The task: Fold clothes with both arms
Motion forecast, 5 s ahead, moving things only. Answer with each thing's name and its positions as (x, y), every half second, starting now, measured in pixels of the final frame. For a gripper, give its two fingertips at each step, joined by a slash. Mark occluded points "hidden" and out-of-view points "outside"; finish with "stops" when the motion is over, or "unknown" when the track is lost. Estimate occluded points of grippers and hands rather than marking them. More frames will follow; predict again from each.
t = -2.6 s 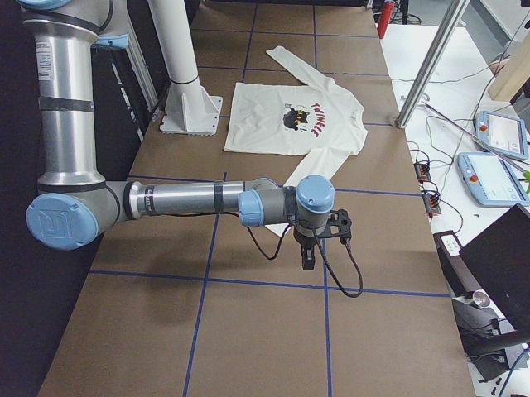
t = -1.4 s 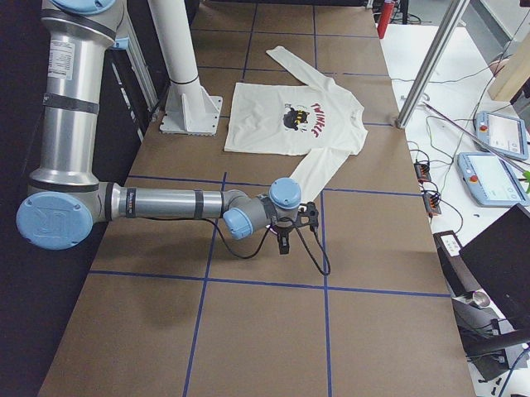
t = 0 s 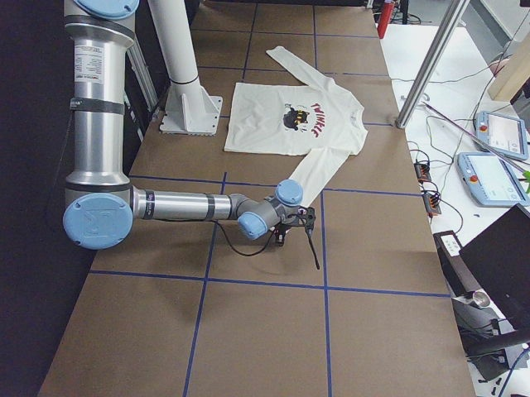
robot's left gripper: outside outside outside outside outside outside outside/(293, 3) (288, 27)/(287, 33) (282, 42)/(281, 48) (281, 46)/(280, 50) (281, 47)/(281, 47)
robot's right gripper: (280, 226)/(279, 242) (283, 227)/(283, 228) (293, 185)/(293, 185) (309, 116)/(309, 116) (310, 77)/(310, 77) (310, 64)/(308, 70) (317, 64)/(312, 79) (323, 100)/(315, 117) (322, 110)/(315, 128) stops

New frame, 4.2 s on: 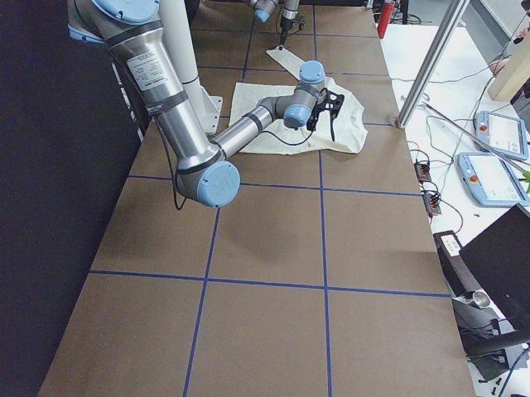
robot's left gripper: (281, 44)/(280, 50) (281, 48)/(280, 49) (283, 45)/(283, 45) (300, 54)/(300, 54) (311, 113)/(311, 113) (309, 136)/(312, 138) (298, 101)/(301, 103) (301, 66)/(302, 68) stops
robot's right gripper: (322, 111)/(314, 129) (321, 111)/(314, 130) (321, 110)/(314, 129) (321, 130)/(314, 150) (322, 149)/(316, 171) (322, 150)/(316, 172) (308, 140)/(301, 161) (266, 127)/(257, 143) (237, 136)/(229, 149) (231, 142)/(223, 153) (227, 148)/(225, 152)

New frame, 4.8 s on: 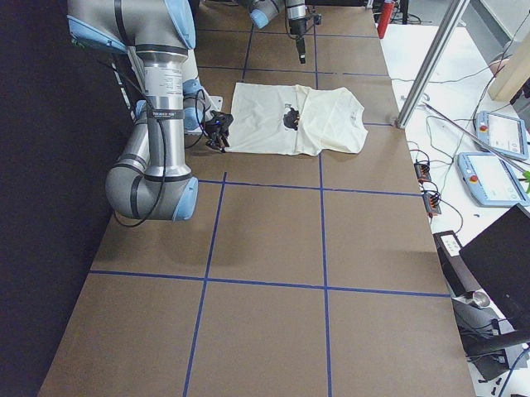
robot's left gripper: (302, 61)/(303, 64) (301, 61)/(303, 64) (274, 65)/(279, 69) (249, 72)/(254, 78) (240, 77)/(244, 84) (238, 79)/(242, 85) (238, 81)/(241, 85) (237, 81)/(240, 85) (237, 83)/(238, 85) (233, 80)/(233, 80) (226, 67)/(226, 67)
robot's right gripper: (229, 146)/(224, 153) (226, 150)/(225, 150) (225, 139)/(225, 139) (224, 137)/(224, 137) (224, 137)/(224, 137) (224, 137)/(224, 137) (224, 137)/(224, 137) (224, 137)/(224, 137) (224, 137)/(224, 137) (223, 135)/(223, 135) (223, 126)/(222, 127)

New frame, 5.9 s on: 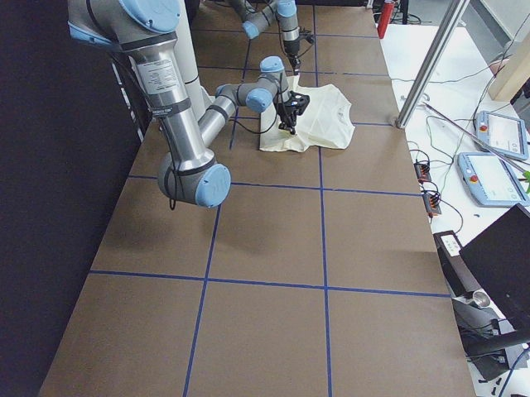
cream long-sleeve cat shirt: (305, 117) (311, 116) (318, 115) (321, 114) (321, 114) (321, 114) (321, 114) (321, 114) (307, 119) (291, 125) (273, 130)
robot's left gripper: (296, 75)/(296, 75) (326, 73)/(326, 73) (331, 73)/(331, 73) (332, 73)/(332, 73) (332, 72)/(334, 74) (332, 71)/(334, 73) (332, 71)/(334, 73) (332, 71)/(334, 73) (332, 71)/(333, 73) (332, 70)/(334, 72) (327, 70)/(329, 72)
robot's right gripper: (293, 134)/(293, 134) (331, 142)/(331, 142) (346, 142)/(346, 142) (347, 143)/(347, 143) (341, 136)/(338, 141) (315, 136)/(311, 144) (302, 140)/(296, 148) (296, 143)/(291, 150) (291, 145)/(290, 146) (261, 132)/(261, 132) (206, 116)/(206, 116)

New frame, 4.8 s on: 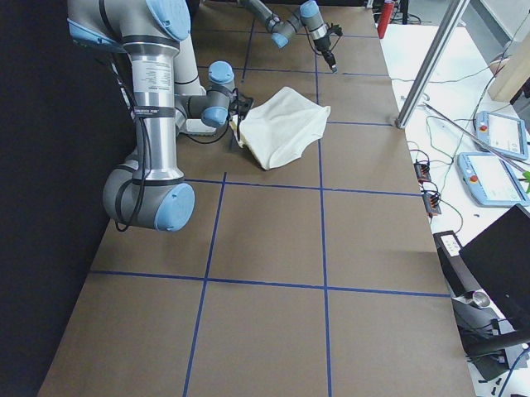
cream long-sleeve cat shirt: (282, 128) (263, 131) (251, 133) (251, 133) (251, 133) (252, 133) (269, 126) (285, 119) (296, 114) stops
robot's left gripper: (332, 70)/(334, 72) (316, 72)/(319, 73) (284, 82)/(291, 84) (267, 90)/(273, 94) (265, 94)/(270, 98) (266, 96)/(268, 98) (272, 94)/(272, 95) (301, 87)/(301, 87) (337, 88)/(339, 89) (320, 72)/(325, 74) (315, 67)/(319, 68)
robot's right gripper: (230, 120)/(230, 120) (196, 122)/(194, 125) (230, 119)/(218, 133) (259, 127)/(246, 143) (261, 129)/(248, 144) (261, 129)/(248, 145) (260, 129)/(248, 145) (262, 128)/(249, 144) (265, 120)/(254, 136) (275, 114)/(266, 129) (270, 116)/(267, 130)

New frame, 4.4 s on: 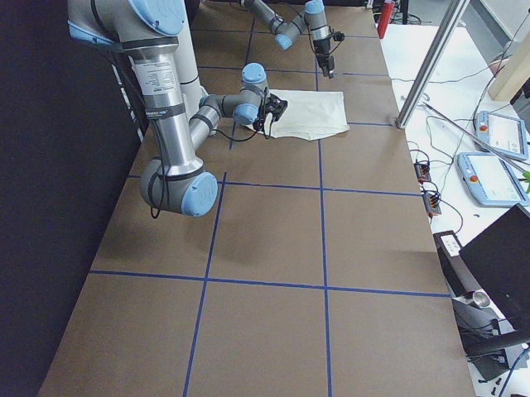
robot's left gripper: (326, 77)/(331, 79) (315, 67)/(320, 68) stops
robot's right gripper: (273, 115)/(263, 130) (272, 114)/(268, 129) (264, 119)/(265, 132) (259, 121)/(262, 132) (258, 131)/(263, 142) (256, 132)/(259, 144) (256, 117)/(251, 129) (253, 118)/(247, 126) (251, 118)/(244, 127) (250, 122)/(244, 129) (248, 126)/(247, 127)

